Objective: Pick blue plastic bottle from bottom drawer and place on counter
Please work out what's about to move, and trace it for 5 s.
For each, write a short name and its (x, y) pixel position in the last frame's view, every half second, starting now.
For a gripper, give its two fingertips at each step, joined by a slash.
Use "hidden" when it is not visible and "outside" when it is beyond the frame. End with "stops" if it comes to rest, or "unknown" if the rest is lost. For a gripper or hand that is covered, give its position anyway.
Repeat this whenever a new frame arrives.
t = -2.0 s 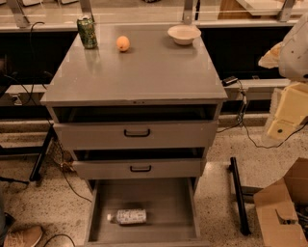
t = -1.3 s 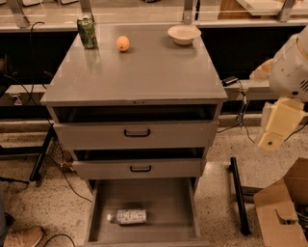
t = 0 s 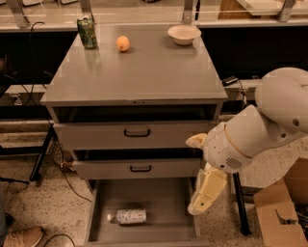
robot gripper: (186, 142)/(192, 212) (181, 156)/(182, 222) (171, 173)/(169, 233) (163, 178)/(158, 231) (167, 183)/(161, 233) (169, 188)/(163, 234) (165, 191)/(158, 230) (161, 192)/(156, 232) (152, 195)/(150, 235) (143, 195)/(144, 234) (136, 194)/(138, 232)

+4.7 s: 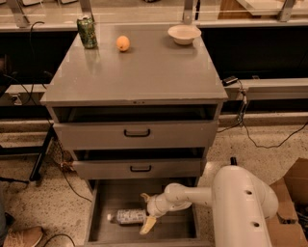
clear plastic water bottle: (128, 217) (128, 217) (128, 217) (128, 217) (128, 217) (128, 217) (130, 217) (136, 213) (147, 208) (155, 205) (159, 199)
robot gripper: (141, 194)/(142, 233) (134, 194)/(135, 231) (128, 196)/(131, 230) (126, 202)/(128, 228) (126, 208)/(128, 226) (126, 209)/(128, 226) (129, 208)/(130, 226) (135, 204)/(136, 223) (146, 198)/(148, 218) (154, 194)/(156, 215) (157, 188)/(160, 210)

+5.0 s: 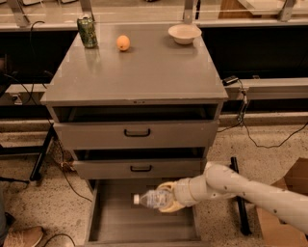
clear plastic water bottle: (159, 199) (165, 182) (168, 171) (171, 163) (175, 141) (178, 115) (178, 92) (173, 80) (170, 72) (168, 68) (168, 71)
robot gripper: (157, 188)/(160, 210) (163, 169)/(166, 194) (166, 158)/(170, 184) (168, 149)/(173, 176) (172, 128)/(178, 155) (174, 101)/(182, 128) (173, 78)/(183, 105) (167, 67)/(180, 91) (163, 60)/(175, 82) (160, 56)/(172, 77) (158, 59)/(171, 81)

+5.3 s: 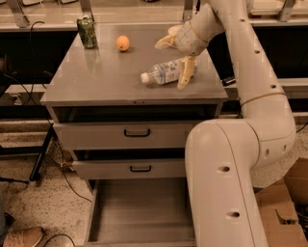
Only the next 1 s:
robot gripper: (156, 47)/(180, 88) (162, 37)/(187, 84) (179, 22)/(204, 71)

